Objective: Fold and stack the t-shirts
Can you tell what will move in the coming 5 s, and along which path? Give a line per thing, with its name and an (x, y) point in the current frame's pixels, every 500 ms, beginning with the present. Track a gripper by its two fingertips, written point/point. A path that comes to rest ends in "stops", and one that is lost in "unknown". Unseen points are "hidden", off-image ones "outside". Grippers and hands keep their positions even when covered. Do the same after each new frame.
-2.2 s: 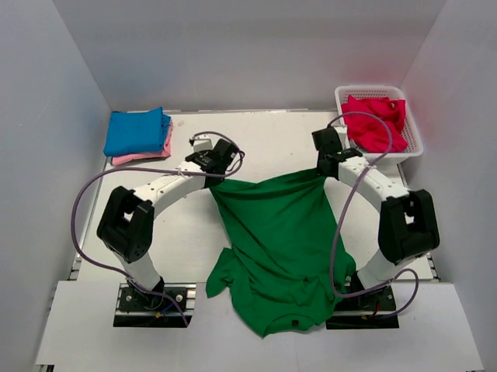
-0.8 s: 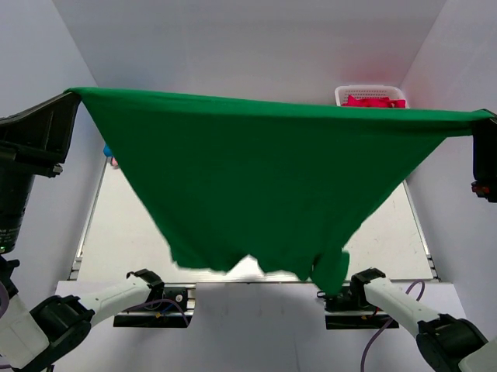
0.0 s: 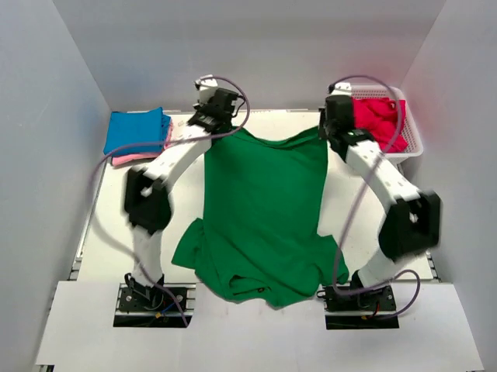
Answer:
green t-shirt: (264, 217) (264, 210) (264, 210) (264, 210) (264, 210) (264, 210) (264, 209) (257, 195) (262, 198) stops
robot's left gripper: (205, 120)/(205, 120) (194, 125)/(216, 120) (182, 211)/(205, 201) (183, 228)/(202, 214) (168, 240)/(185, 221) (157, 222)/(174, 202) (185, 236)/(206, 221) (188, 166)/(205, 155) (218, 129)/(237, 122) (210, 141)/(232, 135) (204, 166)/(226, 160)
robot's right gripper: (326, 127)/(326, 127) (307, 128)/(330, 129) (291, 173)/(312, 174) (286, 192)/(306, 194) (290, 191)/(311, 194) (292, 192)/(313, 195) (288, 178)/(308, 181) (292, 198)/(312, 204) (278, 219)/(299, 219) (285, 176)/(308, 178) (282, 146)/(302, 148)

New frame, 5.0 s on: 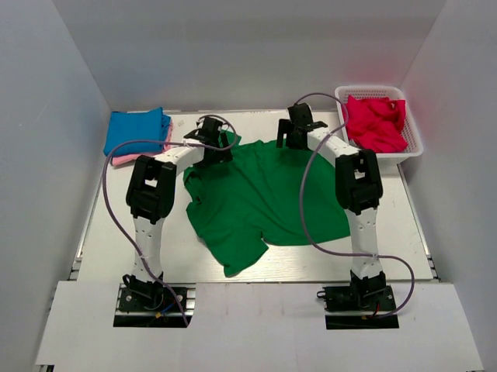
green t-shirt: (262, 198) (264, 193) (263, 190) (263, 190) (263, 187) (257, 169) (256, 164) (256, 164) (256, 164) (255, 164) (252, 172)
robot's left gripper: (204, 166)/(226, 160) (197, 160)/(219, 156) (197, 144)/(219, 145) (189, 157)/(212, 154) (189, 182)/(211, 177) (186, 149)/(207, 145) (181, 172)/(204, 163) (185, 244)/(204, 235) (206, 226)/(208, 224) (208, 228)/(208, 228) (206, 243)/(206, 243)
robot's right gripper: (282, 146)/(302, 148) (306, 134)/(325, 139) (305, 131)/(325, 134) (294, 149)/(316, 152) (303, 195)/(325, 200) (300, 176)/(321, 180) (309, 167)/(331, 173) (320, 184)/(342, 194) (323, 186)/(345, 196) (332, 205)/(352, 216) (332, 210)/(348, 219)

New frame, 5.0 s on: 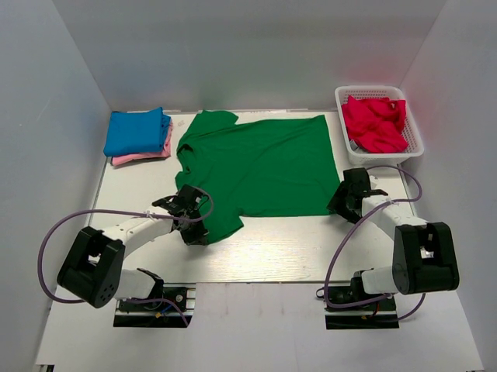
green t-shirt: (252, 172) (252, 176) (256, 180) (257, 172) (254, 164) (254, 164) (254, 164) (252, 182) (249, 195) stops
robot's left gripper: (206, 243)/(206, 243) (201, 247)/(201, 247) (204, 237)/(204, 237) (211, 178)/(211, 178) (198, 159)/(198, 159) (183, 158)/(203, 146) (191, 194)/(211, 182) (180, 214)/(200, 200) (176, 230)/(197, 215) (196, 224)/(218, 212) (205, 218)/(227, 208)
robot's right gripper: (332, 210)/(348, 219) (341, 212)/(341, 212) (337, 222)/(337, 222) (332, 184)/(332, 184) (333, 171)/(333, 171) (321, 162)/(339, 171) (303, 178)/(322, 185) (310, 192)/(329, 200) (306, 211)/(327, 217) (296, 209)/(315, 214) (292, 196)/(311, 203)

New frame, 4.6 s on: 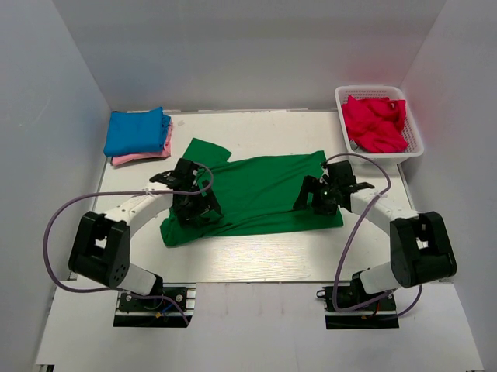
robot's left gripper: (198, 225)/(220, 213) (206, 215)/(227, 205) (224, 187)/(231, 185) (206, 197)/(230, 193) (205, 216)/(228, 211) (217, 194)/(239, 190) (211, 135)/(235, 128) (188, 140)/(208, 135) (185, 140)/(200, 135) (194, 136)/(194, 136) (190, 144)/(190, 144)
robot's right gripper: (294, 206)/(313, 212) (292, 196)/(311, 202) (295, 194)/(314, 201) (296, 193)/(316, 199) (297, 193)/(316, 199) (299, 195)/(319, 200) (305, 163)/(327, 168) (305, 147)/(327, 151) (310, 149)/(332, 154) (311, 155)/(319, 157) (316, 156)/(316, 156)

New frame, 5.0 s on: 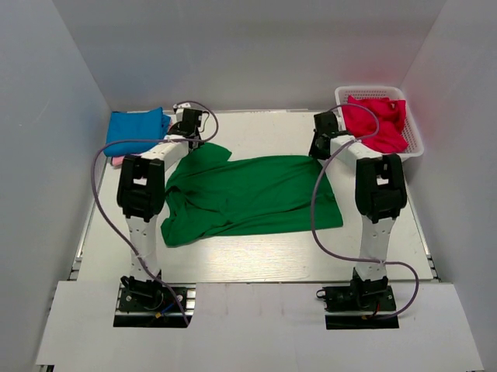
green t-shirt: (248, 196) (248, 195) (248, 196) (248, 196) (248, 197) (250, 202) (250, 208) (249, 210) (249, 207) (251, 191) (245, 197)
robot's left gripper: (190, 144)/(190, 144) (185, 132)/(202, 125) (188, 142)/(205, 136) (196, 142)/(196, 142) (187, 150)/(187, 150) (183, 179)/(183, 179) (180, 221)/(181, 219) (170, 212)/(191, 196) (187, 206)/(207, 193) (223, 132)/(239, 121) (249, 126)/(263, 116)
robot's right gripper: (316, 156)/(316, 156) (317, 153)/(317, 153) (314, 156)/(314, 156) (313, 156)/(313, 156) (314, 156)/(314, 156) (321, 162)/(321, 162) (327, 175)/(328, 176) (325, 173)/(348, 182) (297, 191)/(317, 197) (257, 234)/(275, 230) (234, 273)/(247, 258)

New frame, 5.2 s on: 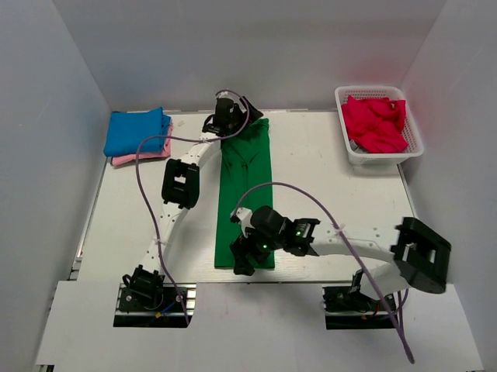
green t-shirt: (245, 195) (245, 195) (245, 195) (245, 195) (245, 187) (245, 169) (244, 164) (243, 161) (243, 161) (244, 164) (247, 184)
robot's left gripper: (247, 124)/(261, 114) (223, 102)/(244, 94) (200, 252)/(223, 245) (216, 266)/(230, 262) (224, 259)/(224, 259) (231, 197)/(231, 197) (228, 164)/(228, 164) (216, 162)/(238, 154) (210, 202)/(225, 196) (220, 197)/(220, 197) (222, 212)/(222, 212)
robot's right gripper: (234, 272)/(246, 255) (249, 256)/(267, 245) (266, 265)/(284, 262) (265, 265)/(272, 265) (266, 256)/(266, 256) (263, 196)/(263, 196) (264, 167)/(264, 167) (253, 163)/(272, 163) (260, 198)/(274, 199) (264, 200)/(264, 200) (272, 218)/(272, 218)

